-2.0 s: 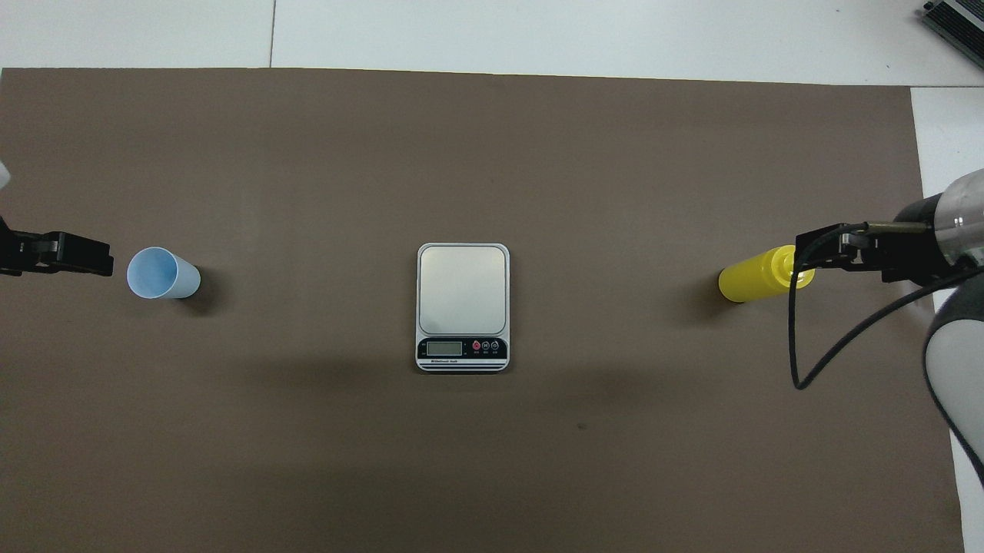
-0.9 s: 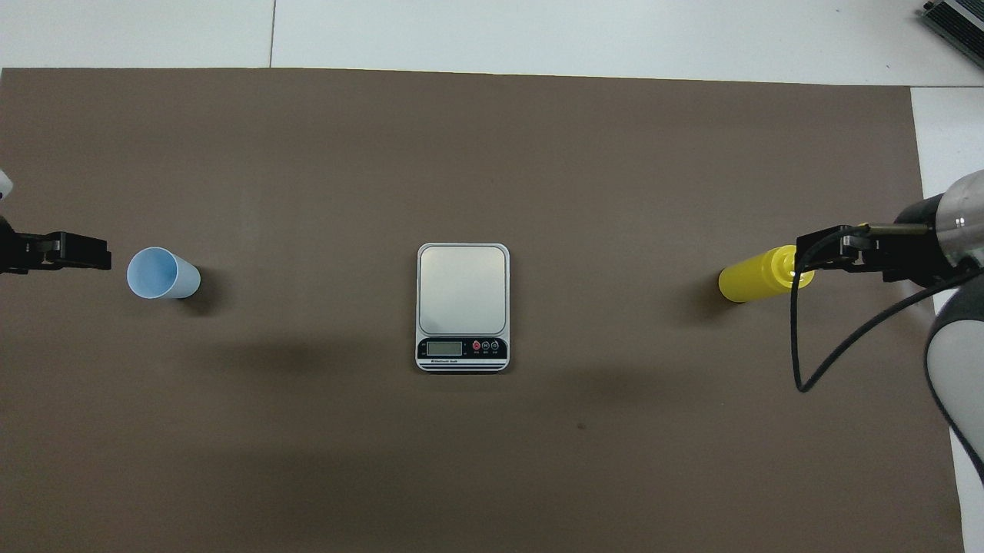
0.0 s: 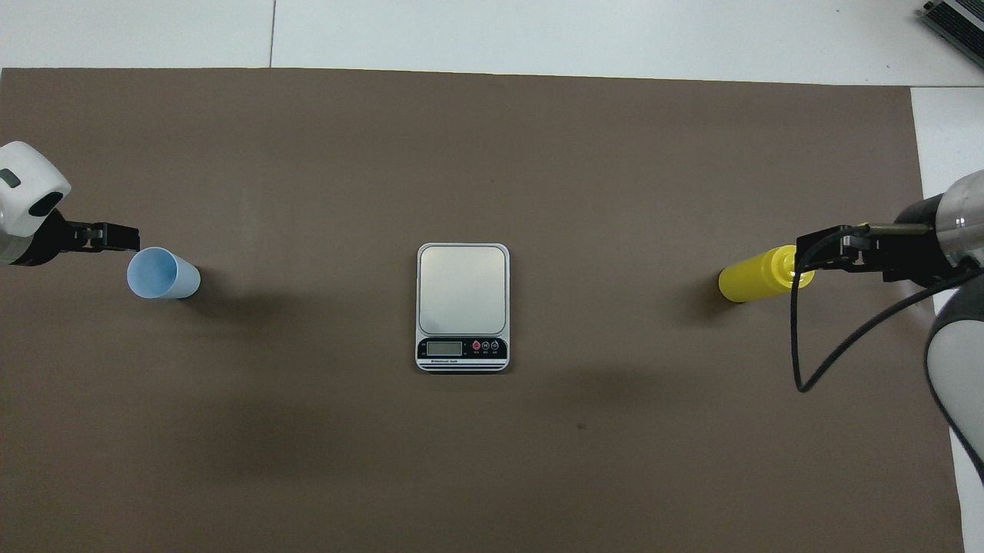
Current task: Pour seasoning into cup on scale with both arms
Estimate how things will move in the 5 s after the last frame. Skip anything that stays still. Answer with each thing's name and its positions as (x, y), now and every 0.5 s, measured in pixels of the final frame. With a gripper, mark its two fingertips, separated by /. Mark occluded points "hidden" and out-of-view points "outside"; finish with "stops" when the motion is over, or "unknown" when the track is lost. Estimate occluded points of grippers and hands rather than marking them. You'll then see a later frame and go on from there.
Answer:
light blue cup: (163, 273) (163, 273) (163, 273) (163, 273) (163, 273) (163, 273) (164, 275) (166, 279) (168, 272) (199, 244) (242, 227)
robot's left gripper: (130, 242)/(61, 243) (137, 243)/(72, 244) (146, 251)/(83, 252) (154, 265)/(93, 266) (161, 275)/(102, 276) (167, 279)/(111, 280) (156, 280)/(130, 281) (147, 280)/(140, 280) (145, 274)/(142, 274) (175, 247)/(171, 248) (216, 234)/(213, 234)

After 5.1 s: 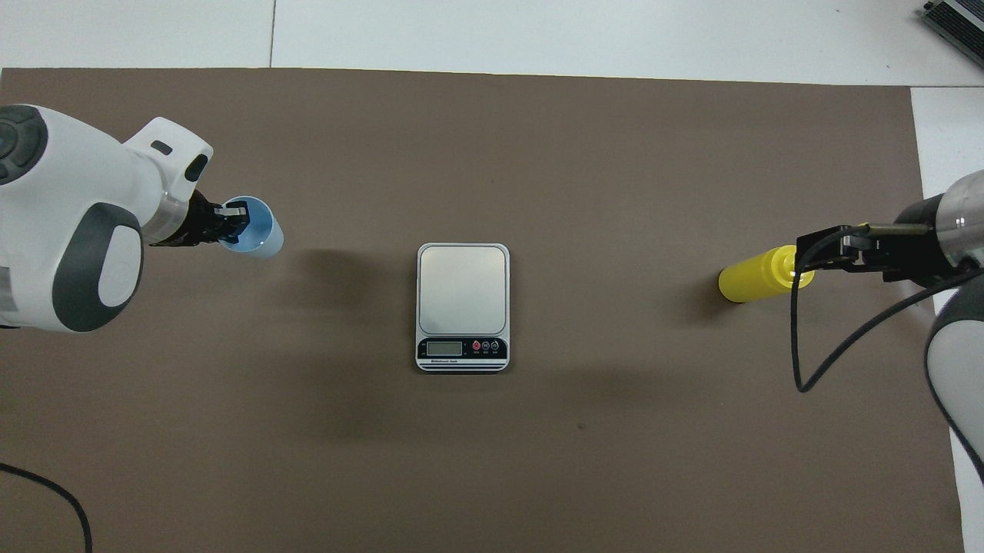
light blue cup: (251, 226) (331, 226) (387, 235) (413, 246) (444, 269) (452, 275) stops
robot's left gripper: (229, 234)/(225, 235) (309, 235)/(306, 237) (367, 244)/(363, 245) (392, 254)/(389, 254) (424, 278)/(421, 279) (434, 282)/(432, 283) (433, 281)/(430, 282) (434, 280)/(430, 281) (444, 273)/(416, 282) (437, 245)/(405, 257) (397, 230)/(361, 244)

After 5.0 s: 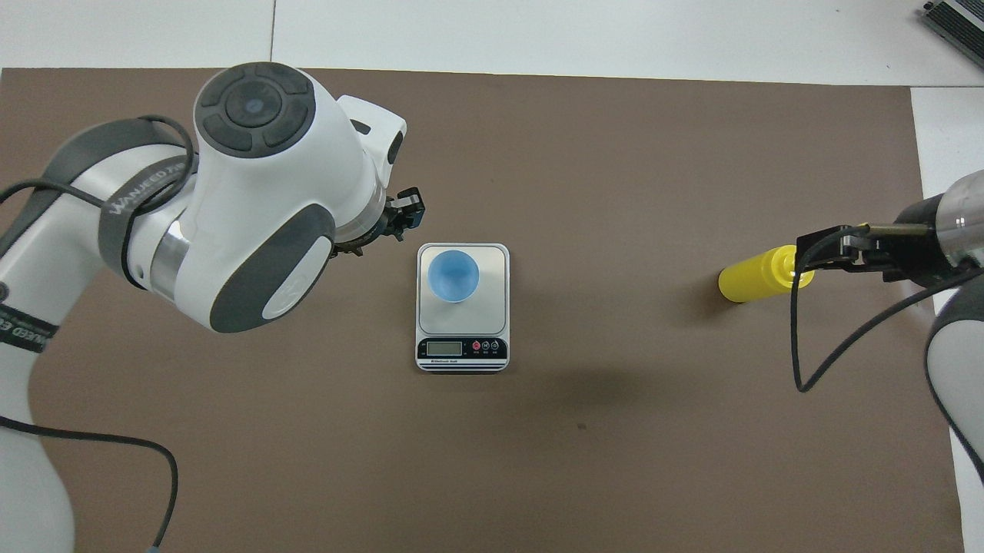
robot's left gripper: (396, 230)/(360, 245) (260, 224)/(202, 238) (72, 246)/outside (72, 269)/outside (97, 273)/(13, 279) (106, 260)/(26, 265) (100, 225)/(19, 228) (101, 227)/(15, 230) (103, 228)/(17, 231) (101, 229)/(15, 232) (97, 232)/(10, 236)
robot's right gripper: (886, 270)/(802, 262) (904, 270)/(820, 263) (941, 261)/(869, 274) (929, 269)/(881, 300) (906, 274)/(877, 321) (867, 267)/(844, 318) (823, 267)/(806, 315) (800, 258)/(785, 307) (776, 249)/(762, 299) (769, 249)/(756, 292) (759, 254)/(751, 281)

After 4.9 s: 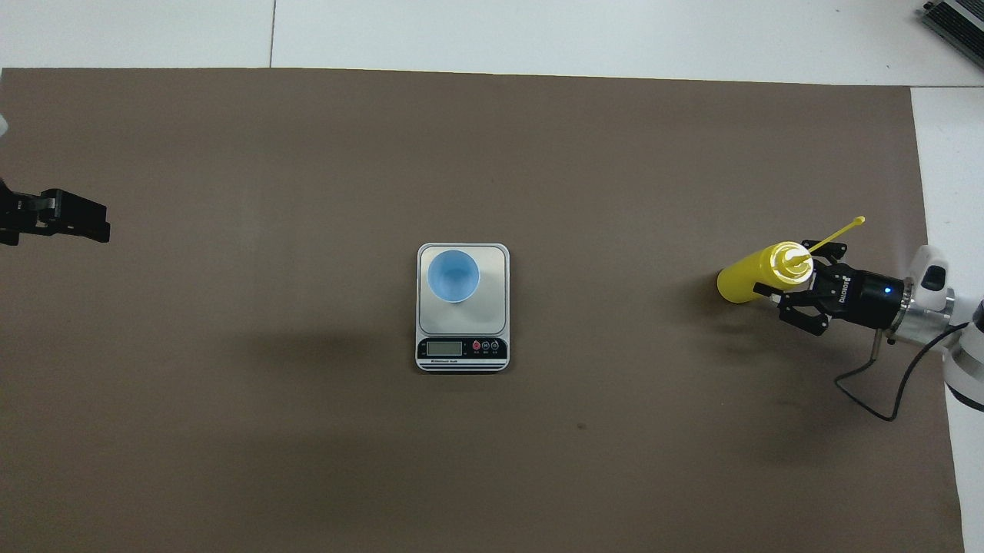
yellow squeeze bottle: (764, 272) (755, 249) (743, 236) (711, 224) (660, 218) (604, 222) (566, 233) (556, 242) (554, 250) stops
robot's right gripper: (763, 252)/(753, 284) (752, 233)/(743, 261) (738, 222)/(728, 248) (705, 208)/(693, 235) (655, 203)/(643, 231) (603, 205)/(592, 234) (560, 216)/(552, 245) (549, 223)/(546, 253) (539, 236)/(540, 265) stops

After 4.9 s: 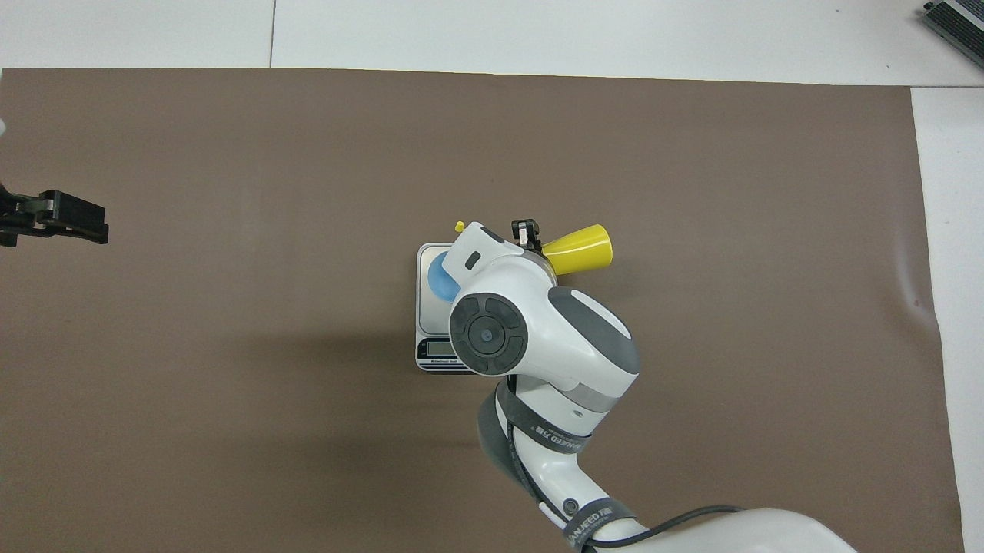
yellow squeeze bottle: (550, 257) (555, 254) (562, 247) (565, 241) (566, 239) (563, 240) (560, 242) (570, 243) (592, 238) (623, 232) (665, 232)
robot's right gripper: (537, 243)/(540, 269) (539, 242)/(544, 268) (544, 234)/(549, 260) (545, 228)/(551, 255) (550, 221)/(557, 247) (545, 225)/(551, 251) (544, 222)/(549, 249) (552, 226)/(551, 254) (574, 217)/(568, 246) (619, 218)/(611, 246) (659, 215)/(651, 243)

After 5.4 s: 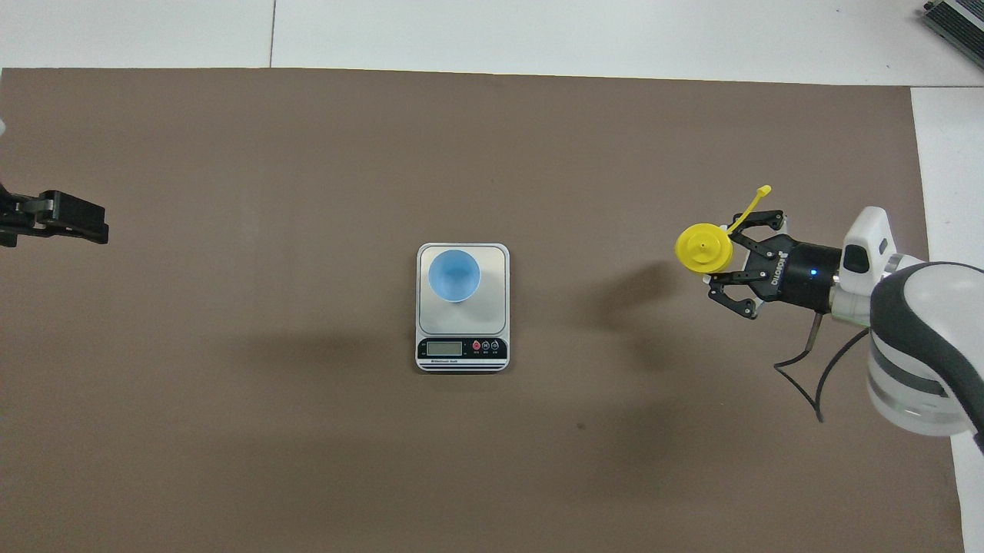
yellow squeeze bottle: (704, 249) (749, 280) (762, 304) stops
robot's right gripper: (695, 234)/(686, 261) (747, 267)/(739, 292) (758, 288)/(751, 310) (776, 270)/(760, 323) (803, 297)/(790, 349) (870, 297)/(856, 348) (921, 303)/(891, 347) (916, 298)/(858, 322) (920, 257)/(841, 260) (921, 244)/(831, 236) (893, 257)/(802, 245)

